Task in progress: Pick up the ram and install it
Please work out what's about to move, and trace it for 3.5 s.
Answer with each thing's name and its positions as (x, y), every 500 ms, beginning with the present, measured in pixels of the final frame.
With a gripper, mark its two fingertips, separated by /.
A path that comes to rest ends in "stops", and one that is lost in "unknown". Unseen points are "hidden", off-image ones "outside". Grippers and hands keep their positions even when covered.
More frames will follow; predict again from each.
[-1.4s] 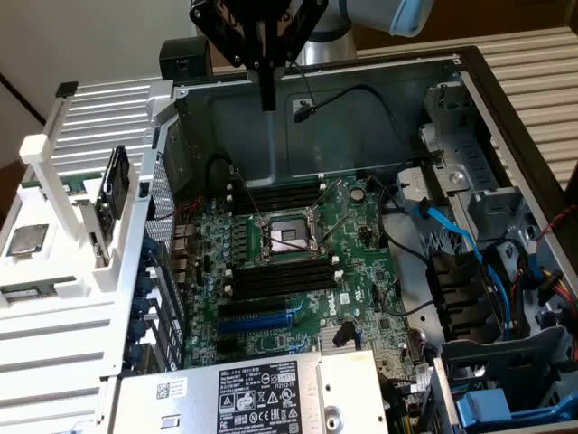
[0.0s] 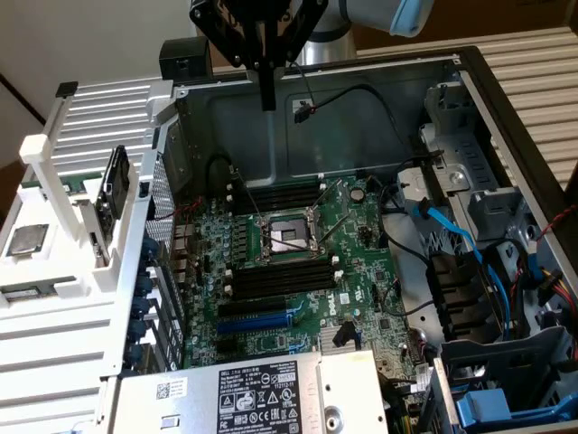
black robot gripper: (266, 110)/(273, 109) (247, 113)/(254, 112) (229, 115)/(236, 114) (210, 117)/(218, 116) (186, 120)/(193, 119) (166, 122)/(174, 121) (147, 124)/(154, 123) (132, 126)/(139, 125)

